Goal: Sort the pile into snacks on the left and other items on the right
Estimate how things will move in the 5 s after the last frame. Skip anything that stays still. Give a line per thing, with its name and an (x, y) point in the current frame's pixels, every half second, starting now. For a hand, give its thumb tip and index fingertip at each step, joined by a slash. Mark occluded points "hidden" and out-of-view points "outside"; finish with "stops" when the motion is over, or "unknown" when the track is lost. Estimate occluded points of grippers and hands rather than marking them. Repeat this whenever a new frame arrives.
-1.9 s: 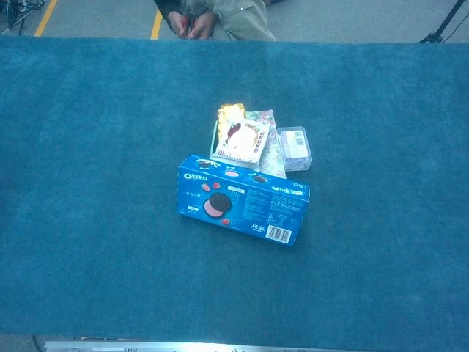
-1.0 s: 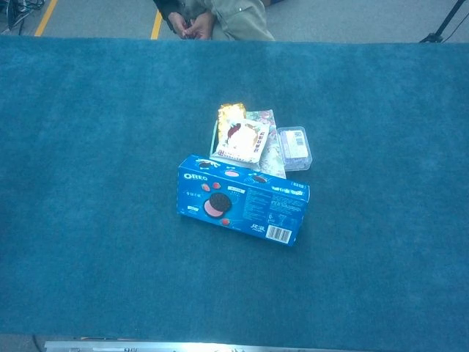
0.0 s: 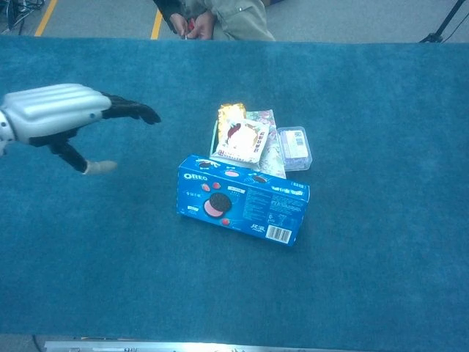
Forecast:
blue Oreo box: (243, 199) (243, 199) (243, 199) (242, 201) (240, 205) (237, 212) (236, 213) (237, 216) (209, 199) (155, 174) (121, 143)
white snack packet: (241, 142) (241, 142) (241, 142) (241, 142) (241, 142) (241, 142) (241, 142) (241, 142) (241, 142) (232, 139) (219, 123)
gold foil snack pack: (234, 144) (234, 144) (234, 144) (234, 144) (234, 144) (234, 144) (234, 144) (234, 144) (234, 144) (228, 140) (222, 126)
mint green brush: (215, 150) (215, 150) (215, 150) (215, 150) (215, 150) (215, 150) (215, 150) (215, 150) (215, 149) (208, 142) (195, 131)
left robot hand: (116, 165)/(160, 120) (157, 176)/(204, 132) (175, 182)/(221, 141) (177, 189)/(221, 154) (178, 194)/(217, 166) (166, 203)/(208, 173) (174, 213)/(217, 180) (194, 216)/(222, 184) (171, 199)/(195, 169) (119, 176)/(144, 146) (88, 146)/(107, 116)
human hand on the left: (186, 31)/(183, 37) (188, 33)/(184, 39) (189, 33)/(185, 39) (189, 33)/(185, 39) (189, 33)/(185, 39) (191, 34)/(186, 39) (192, 34)/(187, 39) (194, 30)/(190, 38) (198, 30)/(194, 38) stops
human hand on the right: (188, 36)/(198, 38) (188, 37)/(199, 39) (188, 37)/(199, 39) (188, 37)/(199, 39) (189, 37)/(199, 39) (193, 37)/(200, 39) (193, 37)/(201, 39) (194, 35)/(202, 39) (201, 36)/(206, 39) stops

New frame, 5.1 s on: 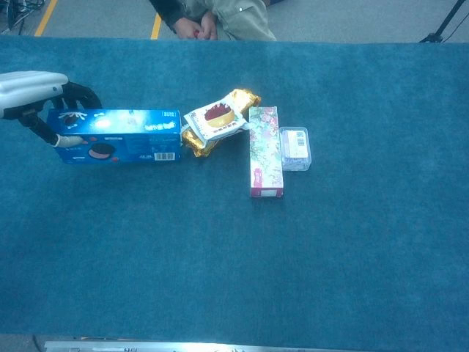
blue Oreo box: (115, 136) (108, 145) (92, 155) (106, 169) (107, 178) (108, 182) stops
white snack packet: (216, 120) (216, 120) (216, 120) (216, 120) (216, 120) (216, 120) (216, 120) (216, 120) (216, 120) (215, 121) (193, 126)
gold foil snack pack: (221, 122) (221, 122) (221, 122) (221, 122) (221, 122) (221, 122) (221, 122) (221, 122) (221, 122) (221, 122) (208, 121)
left robot hand: (83, 140)/(100, 109) (74, 151)/(92, 119) (58, 160)/(77, 128) (69, 173)/(92, 141) (65, 160)/(99, 115) (99, 137)/(137, 86) (163, 128)/(204, 79) (188, 125)/(227, 78) (211, 136)/(251, 94) (219, 143)/(256, 108) (199, 146)/(227, 121)
human hand on the left: (202, 30)/(196, 38) outside outside (177, 35)/(172, 41) outside (171, 37)/(165, 42) (195, 21)/(190, 29) (200, 27)/(196, 37) stops
human hand on the right: (204, 37)/(209, 39) (177, 18)/(178, 26) (174, 15)/(181, 26) (176, 10)/(179, 23) (178, 24)/(184, 31) (196, 36)/(202, 39) (190, 30)/(195, 36) (199, 30)/(199, 37) (197, 30)/(200, 37) (199, 35)/(204, 38) (200, 36)/(205, 39)

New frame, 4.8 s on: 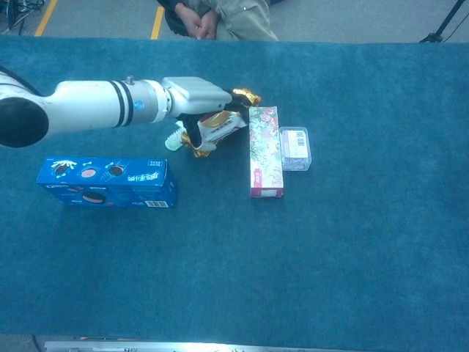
white snack packet: (213, 124) (163, 129) (122, 135) (110, 136) (114, 135) (114, 135) (114, 135) (114, 135) (114, 135) (106, 140) (103, 141)
gold foil snack pack: (221, 122) (189, 119) (159, 121) (144, 124) (144, 124) (144, 124) (144, 124) (144, 124) (144, 124) (147, 140) (150, 149)
mint green brush: (193, 129) hidden hidden (149, 108) stops
left robot hand: (215, 147)/(247, 117) (174, 145)/(198, 126) (138, 147)/(159, 135) (121, 149)/(157, 120) (112, 116)/(147, 68) (112, 102)/(140, 53) (167, 76)/(169, 69) (164, 68)/(159, 75) (155, 90)/(147, 93) (164, 114)/(158, 120) (161, 123)/(159, 123)
right robot hand: outside outside outside outside outside (456, 99)/(451, 57) (465, 100)/(462, 57) outside outside outside outside

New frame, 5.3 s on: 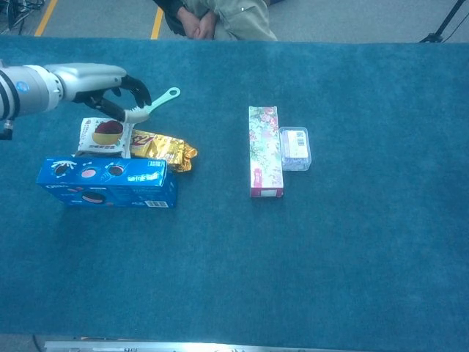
mint green brush: (149, 108) (149, 108) (149, 108) (149, 108) (149, 108) (149, 108) (151, 110) (160, 115) (166, 117) (166, 118) (171, 119)
left robot hand: (149, 116)/(149, 103) (123, 113)/(135, 90) (154, 103)/(149, 88) (145, 116)/(149, 92) (163, 88)/(148, 91) (150, 94)/(134, 98) (149, 107)/(133, 108) (165, 114)/(151, 121) (173, 115)/(161, 119) (159, 125)/(149, 119) (177, 131)/(166, 125)

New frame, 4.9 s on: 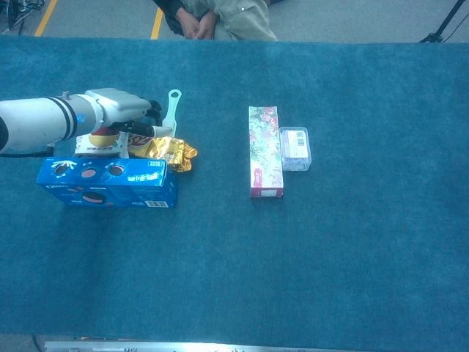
floral carton: (265, 152) (265, 152) (265, 152) (265, 152) (265, 152) (265, 152) (265, 152) (289, 152) (317, 152) (306, 151) (306, 151)
clear plastic case: (295, 149) (295, 149) (295, 149) (295, 149) (295, 149) (295, 149) (295, 149) (319, 150) (347, 154) stops
left robot hand: (171, 131)/(160, 125) (200, 130)/(189, 125) (186, 89)/(178, 83) (100, 43)/(105, 39) (39, 40)/(53, 37) (14, 53)/(30, 47) (0, 66)/(15, 54) (11, 62)/(29, 57) (23, 65)/(41, 62) (56, 74)/(68, 76) (121, 106)/(124, 110)
right robot hand: outside outside (465, 113)/(454, 70) (399, 136)/(362, 89) (327, 160)/(278, 109) (276, 170)/(233, 120) (254, 174)/(213, 128) (283, 172)/(243, 126) (320, 165)/(278, 116) (317, 129)/(282, 67) (353, 98)/(326, 22)

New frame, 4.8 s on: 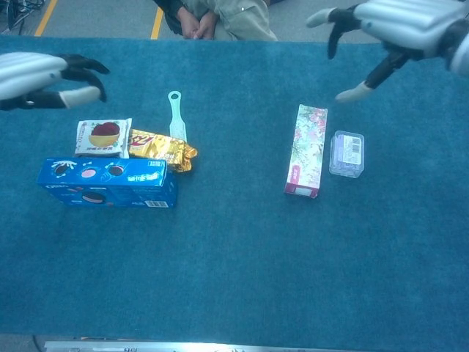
mint green brush: (177, 120) (177, 120) (177, 120) (178, 120) (181, 121) (183, 122) (186, 122) (194, 125) (196, 126) (196, 126) (200, 127)
left robot hand: (99, 92)/(104, 101) (155, 126)/(154, 122) (165, 133)/(160, 127) (176, 139)/(168, 131) (200, 139)/(193, 132) (191, 135)/(185, 126) (185, 138)/(178, 128) (204, 144)/(197, 134) (209, 135)/(202, 126) (196, 140)/(190, 131) (221, 148)/(214, 138)
right robot hand: (336, 98)/(308, 24) (379, 97)/(354, 20) (392, 99)/(368, 24) (404, 101)/(382, 27) (410, 98)/(390, 23) (413, 97)/(395, 22) (417, 97)/(400, 21) (423, 96)/(407, 20) (427, 95)/(412, 19) (426, 97)/(411, 21) (430, 97)/(416, 20)

